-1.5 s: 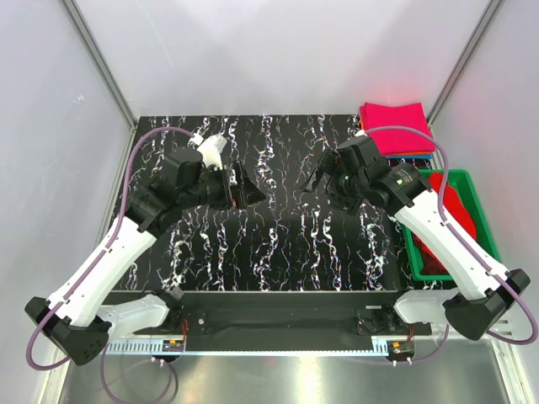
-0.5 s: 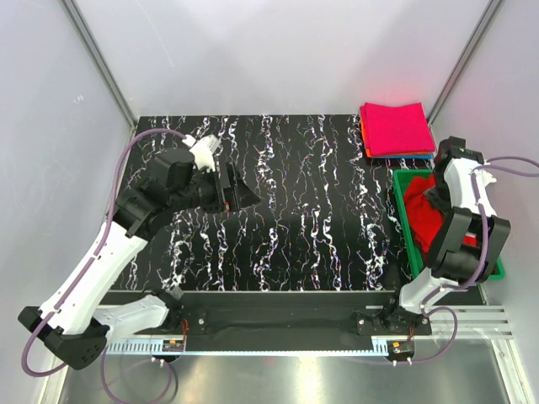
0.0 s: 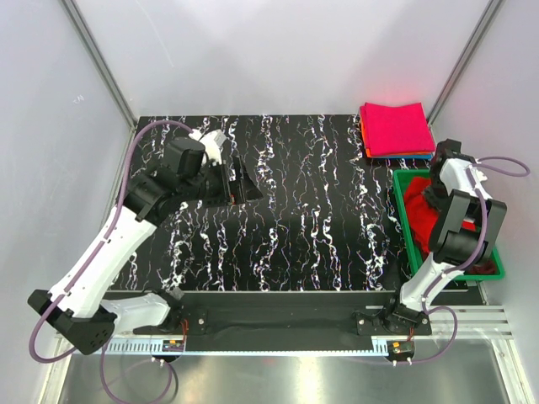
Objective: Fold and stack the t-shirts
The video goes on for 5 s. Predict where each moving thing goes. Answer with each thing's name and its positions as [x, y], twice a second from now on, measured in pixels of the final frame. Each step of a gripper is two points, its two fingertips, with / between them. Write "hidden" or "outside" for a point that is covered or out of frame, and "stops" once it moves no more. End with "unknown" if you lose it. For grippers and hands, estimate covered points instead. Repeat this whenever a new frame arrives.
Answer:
red t-shirt: [441, 217] [399, 208] [356, 199] [325, 197] [313, 207] [301, 218] [285, 223] [269, 226] stops
robot's left gripper: [236, 199]/[262, 194] [235, 195]/[262, 190] [196, 193]/[223, 179] [191, 214]/[216, 198] [176, 223]/[197, 203] [223, 203]/[246, 195] [245, 207]/[249, 207] [199, 201]/[199, 201] [186, 237]/[205, 229] [202, 200]/[218, 195] [196, 211]/[212, 207]
robot's right gripper: [432, 208]/[438, 216] [459, 150]/[459, 150] [320, 117]/[320, 117] [274, 206]/[274, 206] [228, 243]/[231, 243] [313, 186]/[324, 192] [324, 208]/[336, 213] [333, 213]/[345, 219] [340, 183]/[351, 188] [299, 169]/[308, 171] [244, 191]/[253, 192]

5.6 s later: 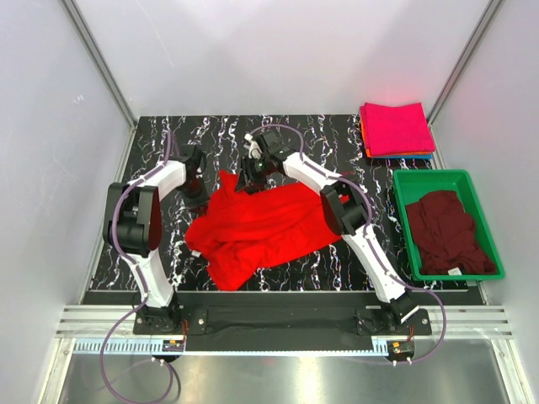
red t-shirt: [269, 226] [265, 219] [268, 235] [269, 237] [269, 235] [269, 232] [269, 229] [269, 229] [269, 229] [269, 229] [264, 208]
robot's left gripper: [203, 215]/[205, 214] [193, 181]/[193, 181] [203, 253]/[219, 245] [212, 204]/[226, 200] [223, 204]/[234, 202] [228, 203]/[228, 203] [214, 175]/[214, 175] [208, 176]/[208, 176] [208, 175]/[208, 175] [209, 174]/[209, 174] [199, 157]/[199, 157]
robot's right gripper: [235, 192]/[240, 193] [242, 164]/[242, 164] [274, 231]/[278, 232] [281, 218]/[289, 219] [295, 212]/[303, 213] [306, 192]/[319, 196] [337, 149]/[348, 153] [333, 161]/[343, 164] [334, 164]/[342, 166] [333, 166]/[339, 168] [339, 154]/[339, 154]

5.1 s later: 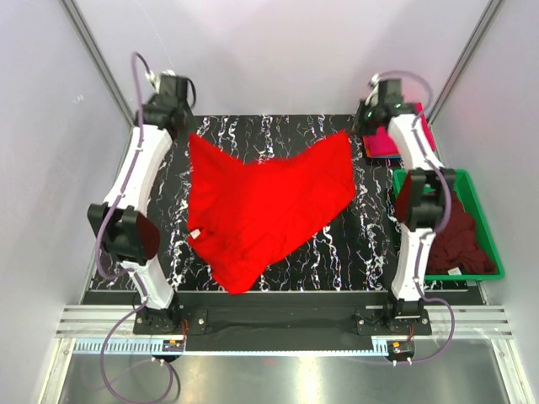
red t-shirt: [263, 203] [258, 168] [257, 151] [263, 143] [262, 142] [234, 186] [245, 248] [264, 210] [270, 165] [268, 161] [262, 147]
robot's left gripper: [186, 129]/[186, 129] [110, 92]/[110, 92] [94, 102]/[94, 102] [144, 48]/[144, 48] [113, 59]/[113, 59] [31, 127]/[31, 127] [11, 127]/[11, 127] [160, 67]/[160, 67] [177, 60]/[177, 60] [191, 101]/[191, 101] [162, 82]/[162, 82]
robot's right gripper: [346, 131]/[346, 131] [409, 70]/[409, 70] [399, 122]/[399, 122] [386, 59]/[386, 59] [401, 69]/[401, 69] [436, 156]/[436, 156] [442, 155]/[442, 155] [375, 116]/[375, 116] [356, 103]/[356, 103] [352, 98]/[352, 98] [359, 85]/[359, 85]

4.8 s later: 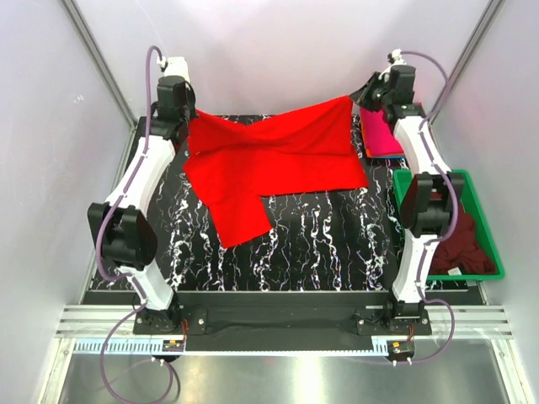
red t-shirt: [269, 165] [244, 150] [232, 221] [274, 225] [272, 183] [274, 186] [275, 181] [275, 177] [275, 178] [275, 186] [275, 188]
robot's left gripper: [182, 104]/[182, 104] [29, 81]/[29, 81] outside [145, 86]/[145, 86] [173, 85]/[173, 85] [188, 127]/[188, 127] [183, 122]/[183, 122] [189, 101]/[189, 101] [194, 104]/[194, 104] [191, 129]/[191, 129] [200, 161]/[200, 161]
robot's right gripper: [351, 96]/[351, 96] [409, 79]/[409, 79] [426, 154]/[426, 154] [382, 112]/[382, 112] [358, 104]/[358, 104] [342, 126]/[342, 126] [345, 100]/[345, 100] [351, 99]/[351, 99] [348, 101]/[348, 101] [350, 121]/[350, 121] [355, 131]/[355, 131]

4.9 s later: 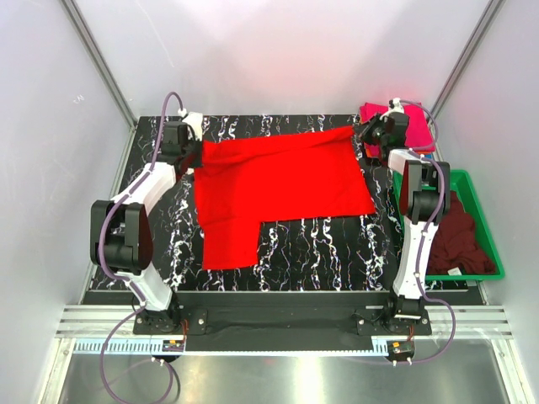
red t-shirt: [275, 188] [275, 188] [275, 188] [275, 188] [273, 189] [267, 190] [262, 190] [259, 192] stops
robot's left gripper: [199, 158]/[199, 158] [204, 171]/[207, 171] [197, 161]/[204, 160] [191, 177]/[198, 176] [192, 186]/[192, 186] [170, 177]/[184, 173] [190, 210]/[199, 206] [180, 231]/[190, 226] [177, 156]/[190, 150] [175, 149]/[186, 142] [183, 143]/[192, 135]
robot's right gripper: [354, 129]/[354, 129] [354, 137]/[356, 138] [357, 130]/[361, 133] [349, 145]/[352, 148] [345, 158]/[351, 161] [348, 181]/[354, 185] [347, 202]/[352, 205] [352, 214]/[354, 215] [343, 157]/[348, 162] [334, 155]/[338, 159] [333, 154]/[337, 158]

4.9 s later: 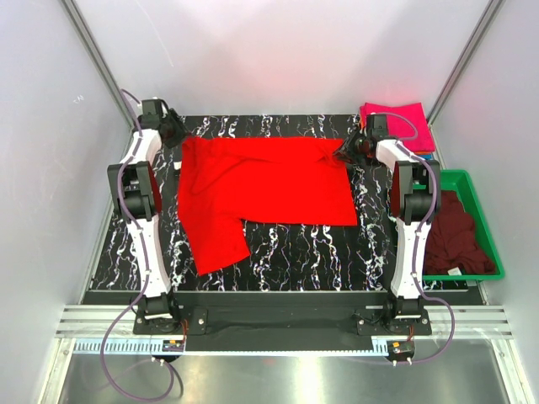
robot's left gripper: [181, 141]/[190, 133] [184, 145]/[192, 136] [187, 148]/[193, 141] [187, 137]/[187, 137] [182, 143]/[186, 137] [183, 135]/[189, 127] [194, 157]/[204, 151] [190, 181]/[201, 176] [191, 185]/[202, 180] [197, 180]/[197, 180] [193, 183]/[198, 181]

